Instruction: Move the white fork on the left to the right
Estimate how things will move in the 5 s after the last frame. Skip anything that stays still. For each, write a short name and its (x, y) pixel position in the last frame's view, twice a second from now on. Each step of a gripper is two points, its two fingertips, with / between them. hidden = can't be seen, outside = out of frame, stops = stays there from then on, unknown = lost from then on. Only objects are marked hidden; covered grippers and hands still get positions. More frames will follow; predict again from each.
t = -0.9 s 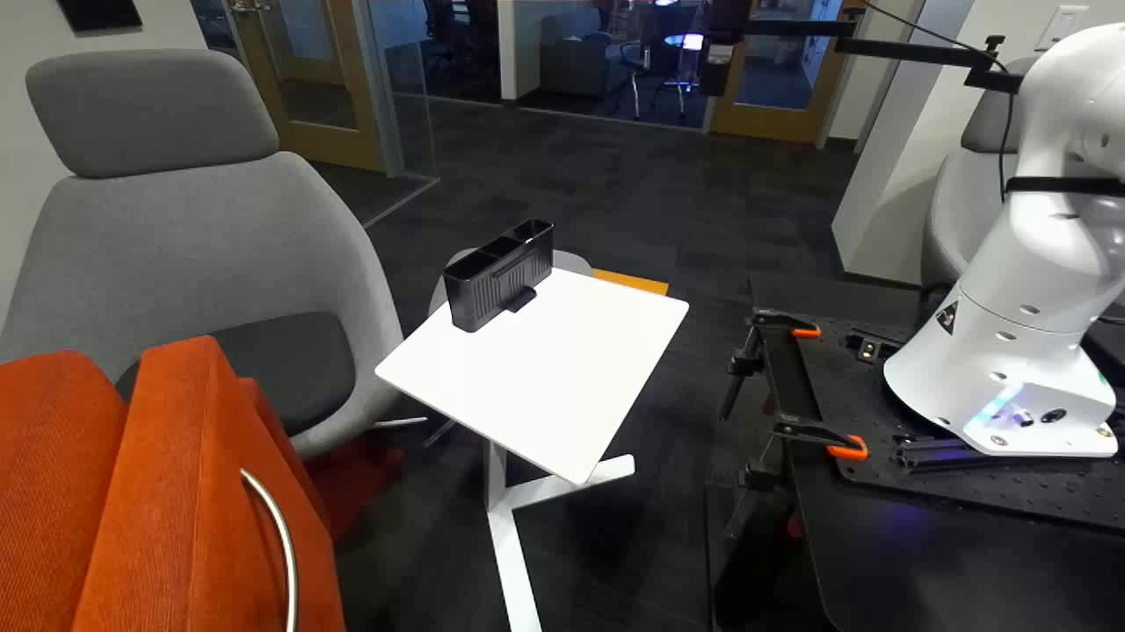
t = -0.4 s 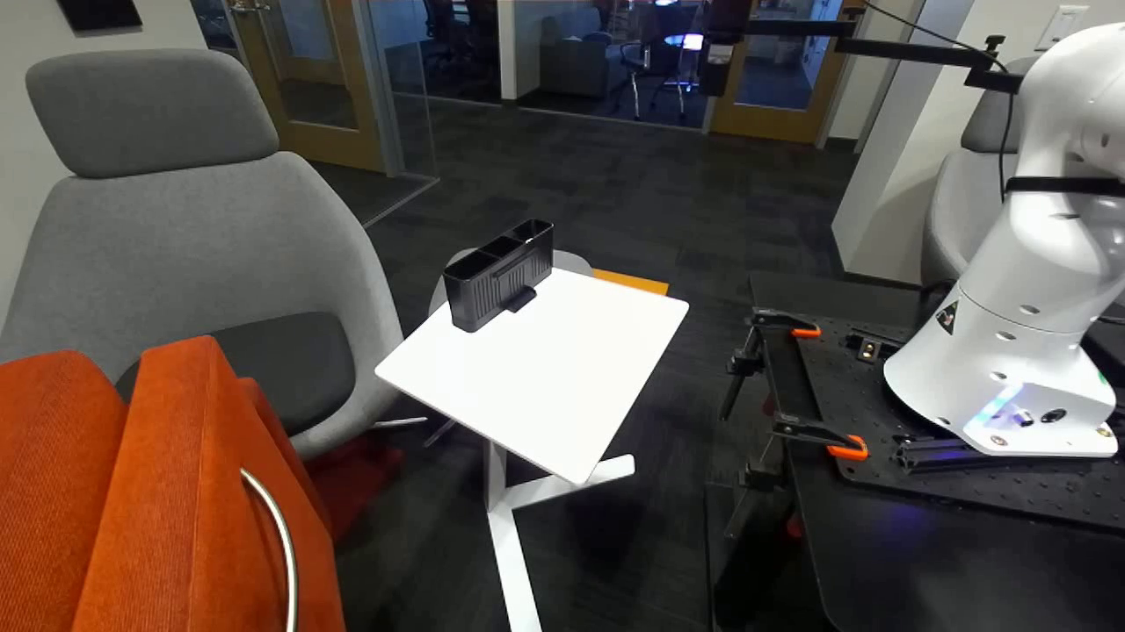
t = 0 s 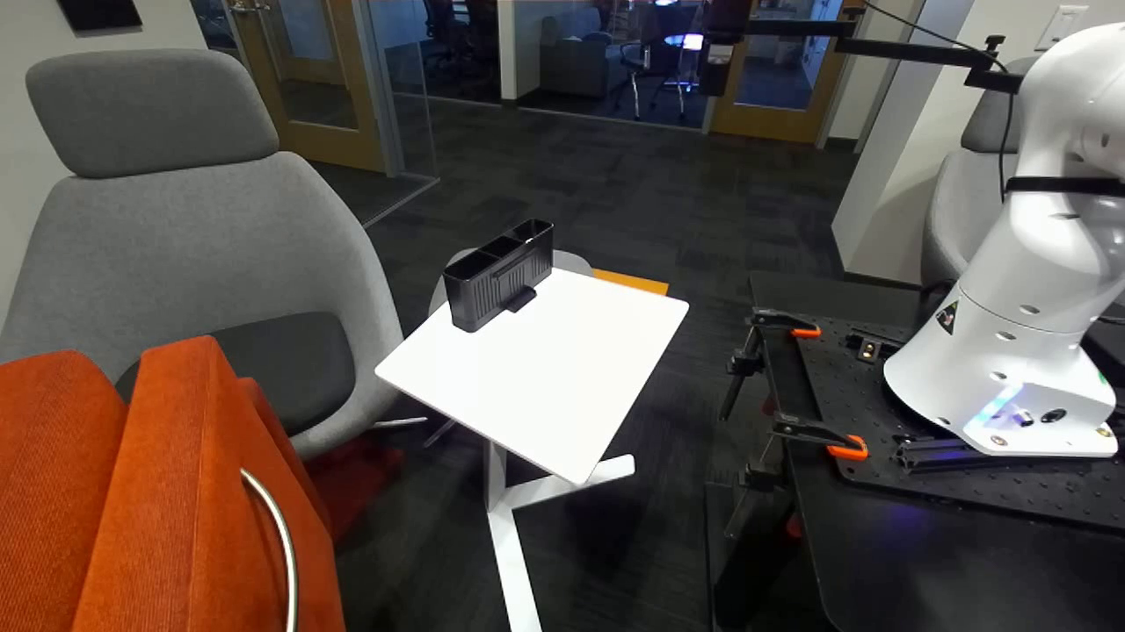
gripper: (702, 76)/(706, 92) (702, 76)/(706, 92) (676, 77)/(659, 90) (587, 166)/(538, 177) (566, 194)/(508, 202) (549, 227)/(490, 234) (518, 296)/(459, 296) (500, 338)/(443, 336) (502, 358)/(446, 358) (503, 363)/(448, 363) (491, 370)/(460, 370)

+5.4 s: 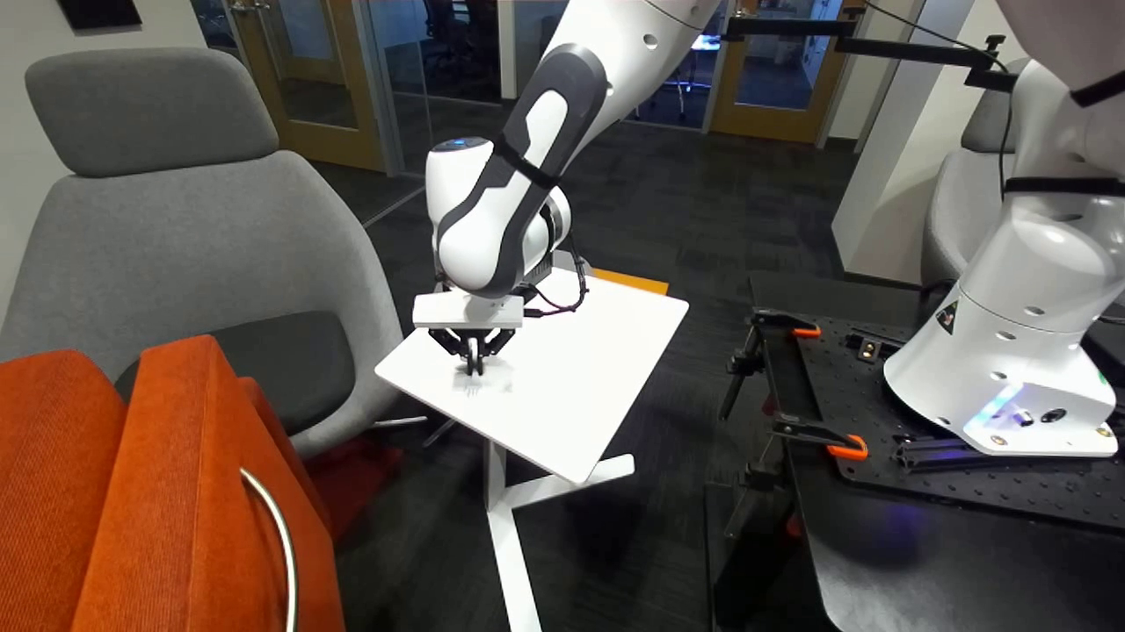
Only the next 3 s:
white plastic fork: (476, 374) (527, 344) (577, 314) (624, 286) (623, 281) (603, 297) (594, 312)
gripper: (479, 369)/(473, 369) (479, 344)/(472, 343) (555, 300)/(549, 299) (626, 286)/(621, 284) (626, 277)/(623, 274) (598, 298)/(595, 295) (595, 313)/(588, 307)

